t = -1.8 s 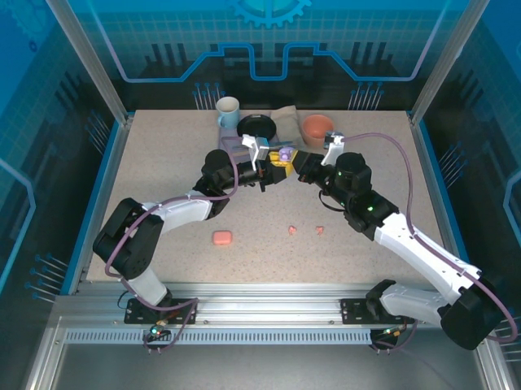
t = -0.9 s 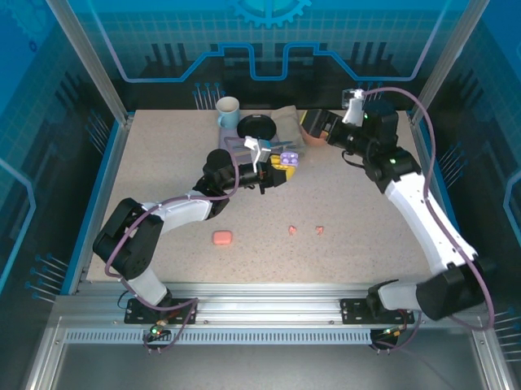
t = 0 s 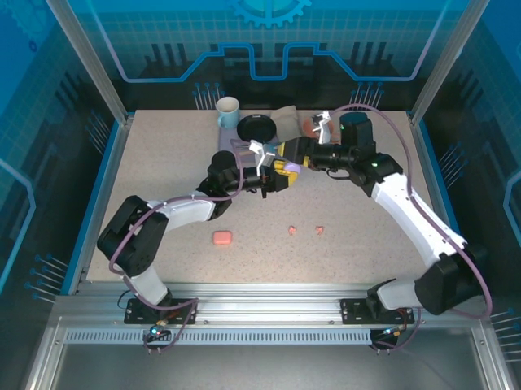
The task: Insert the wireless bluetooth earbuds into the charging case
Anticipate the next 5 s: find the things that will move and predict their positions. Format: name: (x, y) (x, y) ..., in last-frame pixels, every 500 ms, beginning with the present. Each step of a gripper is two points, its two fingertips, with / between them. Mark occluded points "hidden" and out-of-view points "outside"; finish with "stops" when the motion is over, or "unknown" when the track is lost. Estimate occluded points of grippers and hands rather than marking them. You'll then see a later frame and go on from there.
round purple charging case: (291, 167) (293, 171) (287, 179) (276, 187) (276, 187) hidden (276, 187) (276, 187) (276, 187) hidden hidden
robot's left gripper: (295, 170)/(296, 174) (295, 167)/(298, 169) (282, 189)/(286, 187) (270, 191)/(284, 182) (235, 175)/(258, 166) (175, 174)/(198, 158) (161, 185)/(178, 163) (162, 188)/(179, 167) (164, 190)/(180, 169) (175, 192)/(187, 172) (222, 196)/(235, 185)
robot's right gripper: (280, 151)/(290, 155) (302, 161)/(316, 167) (309, 180)/(326, 188) (307, 187)/(326, 195) (283, 203)/(307, 205) (229, 218)/(257, 215) (213, 234)/(240, 231) (214, 238)/(237, 237) (216, 238)/(232, 238) (231, 221)/(247, 222) (269, 179)/(283, 188)

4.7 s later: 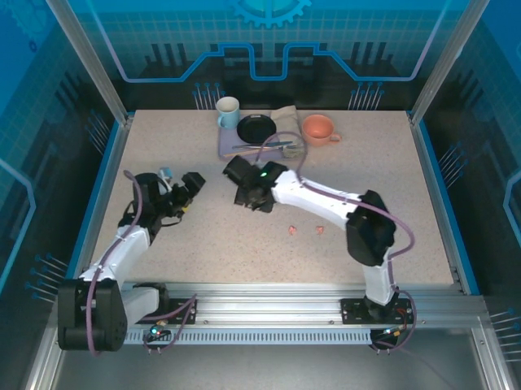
pink charging case: hidden hidden (277, 185) (277, 183) (278, 183) (277, 182) (271, 176) stops
robot's left gripper: (191, 198)/(204, 180) (242, 192)/(254, 186) (265, 186)/(273, 182) (270, 185)/(276, 182) (273, 183)/(277, 181) (274, 181)/(277, 180) (270, 182)/(273, 182) stops
robot's right gripper: (245, 200)/(261, 204) (273, 178)/(285, 188) (271, 174)/(282, 187) (270, 174)/(279, 186) (270, 174)/(279, 187) (271, 172)/(280, 186) (300, 148)/(314, 165) (279, 173)/(291, 175) (273, 176)/(283, 177) (288, 182)/(298, 185) (281, 182)/(286, 183)

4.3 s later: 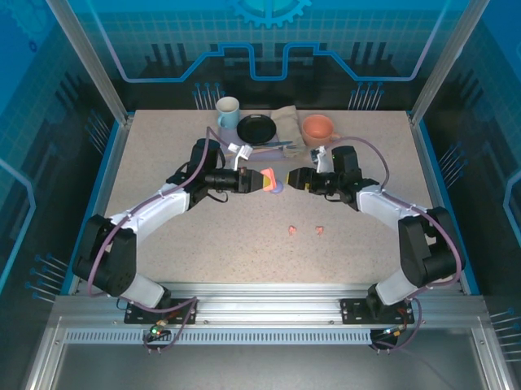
pink charging case: (269, 180) (268, 178) (268, 176) (268, 175) (268, 174) (274, 168) (276, 177) (269, 188) stops
robot's left gripper: (266, 183)/(269, 183) (267, 182)/(269, 182) (268, 180)/(270, 180) (268, 179)/(270, 179) (267, 178)/(271, 178) (261, 165)/(271, 167) (262, 174)/(272, 174) (263, 188)/(269, 186) (263, 191)/(268, 190) stops
robot's right gripper: (286, 179)/(297, 182) (286, 179)/(293, 181) (276, 180)/(281, 181) (272, 178)/(275, 179) (273, 178)/(273, 178) (282, 172)/(282, 172) (287, 175)/(287, 175) (280, 186)/(280, 186) (276, 187)/(276, 187) stops

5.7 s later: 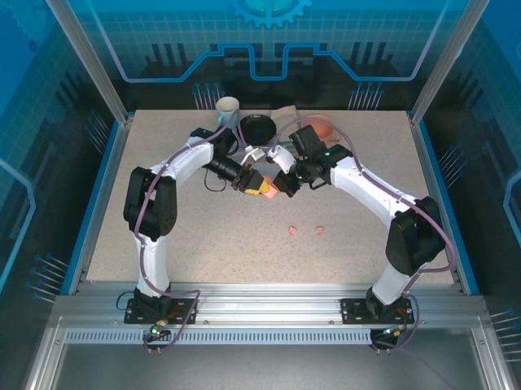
pink charging case: (269, 188) (265, 184) (259, 192) (257, 197) (255, 200) (254, 200) stops
robot's left gripper: (266, 193)/(268, 192) (261, 191)/(263, 191) (258, 196)/(261, 199) (252, 197)/(256, 201) (258, 204)/(261, 208) (255, 205)/(258, 209) stops
robot's right gripper: (276, 184)/(276, 184) (294, 161)/(307, 154) (308, 183)/(324, 184) (300, 217)/(318, 222) (295, 218)/(312, 224) (290, 224)/(306, 231) (288, 226)/(302, 232) (288, 227)/(298, 231) (288, 227)/(297, 231) (289, 227)/(295, 230) (292, 213)/(297, 215)

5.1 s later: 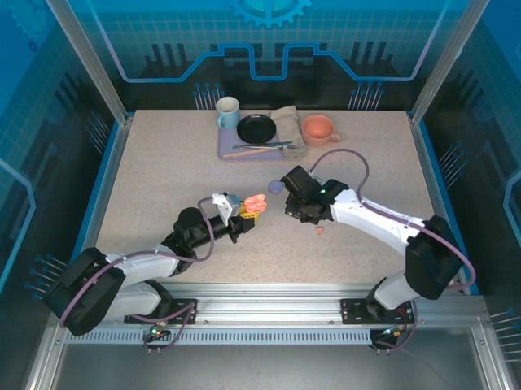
pink charging case: (256, 204) (264, 197) (266, 188) (268, 180) (269, 173) (269, 173) (270, 173) (270, 173) hidden hidden hidden
robot's left gripper: (256, 207)/(259, 212) (264, 200)/(267, 205) (274, 188)/(277, 192) (273, 182)/(276, 186) stops
robot's right gripper: (294, 209)/(298, 211) (295, 183)/(300, 184) (281, 162)/(284, 162) (268, 168)/(271, 168) (268, 171)/(270, 171) (267, 172)/(269, 172) (267, 176)/(269, 176) (270, 177)/(275, 177) (265, 162)/(284, 163) (264, 169)/(287, 170) (265, 175)/(287, 176)

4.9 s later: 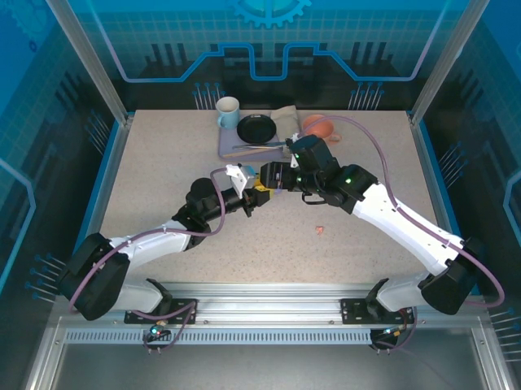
robot's left gripper: (271, 180)/(274, 185) (271, 180)/(274, 185) (265, 180)/(269, 186) stops
robot's right gripper: (265, 174)/(287, 175) (275, 169)/(297, 172) (314, 201)/(336, 208) (315, 221)/(334, 225) (313, 227)/(329, 230) (314, 226)/(326, 228) (316, 227)/(325, 229) (316, 227)/(325, 229) (318, 228)/(325, 229) (318, 217)/(325, 219) (306, 175)/(314, 176)

